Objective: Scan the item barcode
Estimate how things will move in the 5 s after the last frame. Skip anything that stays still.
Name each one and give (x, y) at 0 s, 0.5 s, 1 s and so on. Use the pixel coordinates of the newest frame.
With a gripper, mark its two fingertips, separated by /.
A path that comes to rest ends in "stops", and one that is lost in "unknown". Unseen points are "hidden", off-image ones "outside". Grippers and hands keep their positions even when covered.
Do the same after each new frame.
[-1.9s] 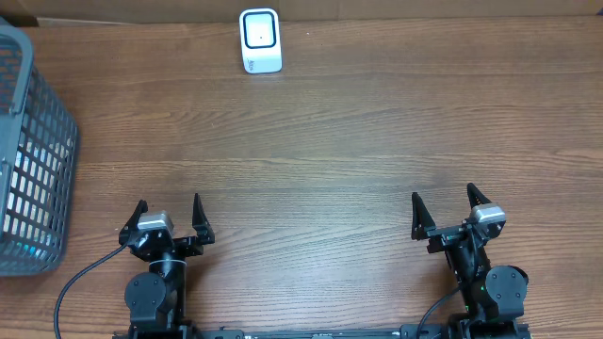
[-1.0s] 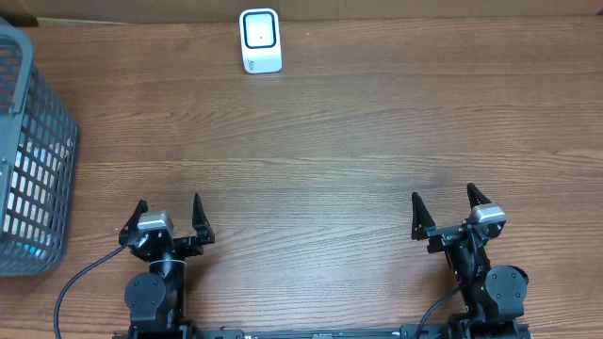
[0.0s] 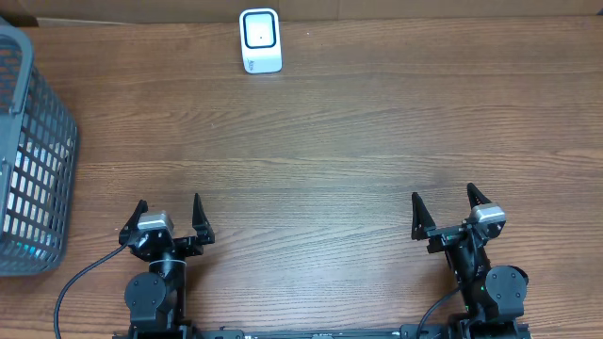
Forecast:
white plastic pouch: (26, 193) (26, 193) (26, 193) hidden hidden (26, 193) (26, 193) (26, 193) (26, 193) (28, 188) (29, 177)
robot's left gripper: (145, 202)/(195, 195) (141, 198)/(193, 191) (130, 186)/(187, 181) (120, 125)/(183, 123) (119, 83)/(180, 76) outside outside outside outside outside/(6, 174) (17, 193)/(30, 175)

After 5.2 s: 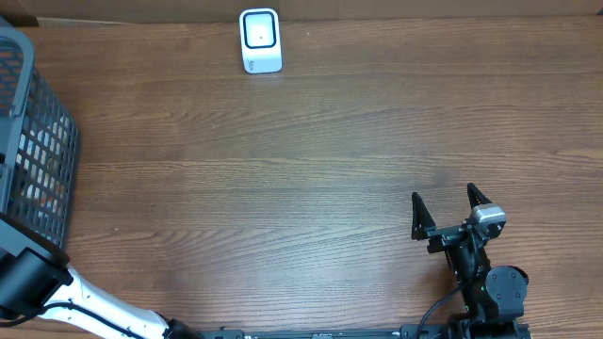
white plastic pouch: (30, 171) (26, 171) hidden (171, 82) (269, 155) (283, 181) stops
robot's left gripper: (24, 183)/(25, 182) outside outside (157, 70)/(159, 70) (259, 142)/(261, 143) (234, 140)/(275, 145) (39, 77)/(99, 48) outside outside outside outside

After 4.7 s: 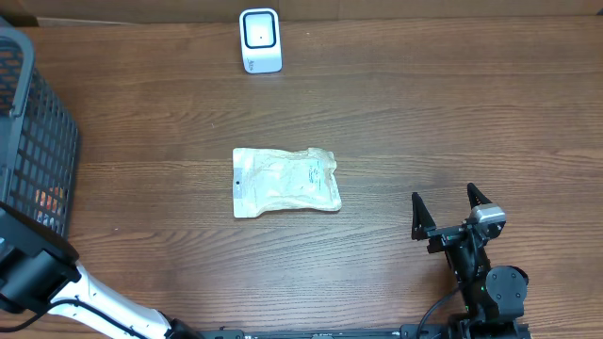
jar with green lid: hidden hidden hidden hidden hidden (77, 77) (168, 107) (206, 128) (216, 139) stops
robot's left gripper: outside outside outside outside outside (39, 87)/(71, 69) (165, 111)/(192, 104) (194, 131)/(219, 126) (196, 139)/(233, 133) (185, 123)/(230, 115) (6, 112)/(59, 69)

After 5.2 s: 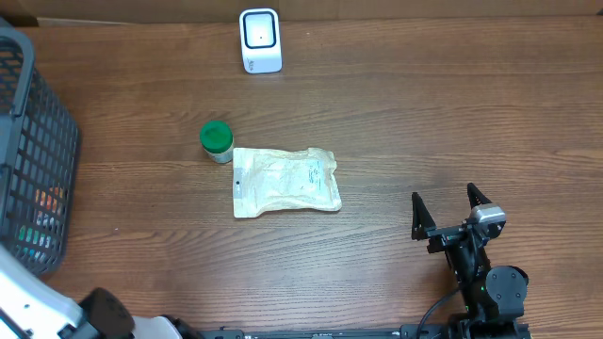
orange tissue pack: (49, 205) (49, 205) (49, 205) (49, 205) (49, 205) (46, 210) hidden (103, 108) (189, 170) (212, 190) (213, 188)
robot's left gripper: outside outside outside/(0, 181) (23, 204)/(45, 180) (38, 210)/(50, 196) (37, 204)/(37, 203) outside (126, 90)/(126, 89) (186, 159)/(186, 159) (186, 185)/(215, 165) (67, 148)/(112, 109)

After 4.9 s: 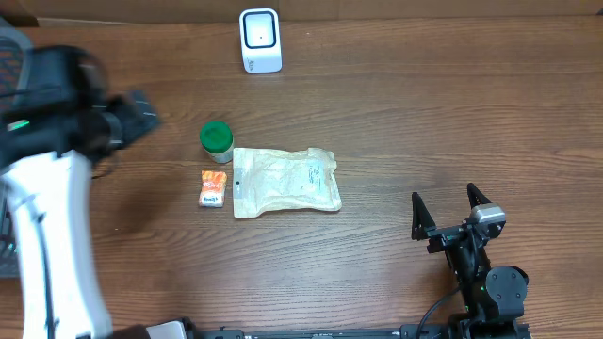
teal tissue pack: hidden (31, 245) (31, 245) (31, 245) hidden hidden hidden (93, 114) (167, 152) (187, 185) (187, 186)
robot's left gripper: (99, 147)/(143, 114) outside outside (1, 247)/(15, 226) (18, 238)/(33, 219) (27, 233)/(28, 231) outside (18, 91)/(18, 91) (177, 133)/(177, 133) (191, 169)/(193, 169) (166, 164)/(191, 155)

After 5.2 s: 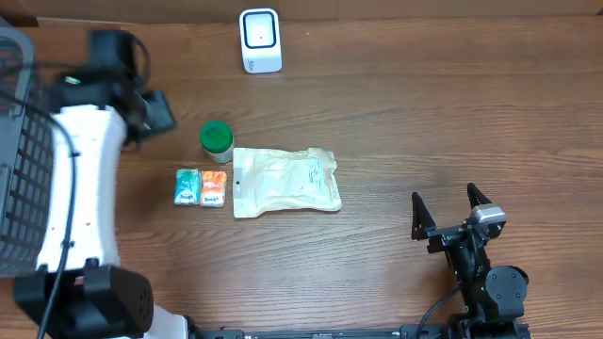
light turquoise packet: hidden hidden hidden hidden hidden hidden hidden (6, 193) (27, 173) stops
robot's left gripper: (134, 129)/(162, 117) outside/(3, 104) outside outside/(3, 210) outside outside outside outside outside (1, 182)/(21, 161) (18, 183)/(34, 161)

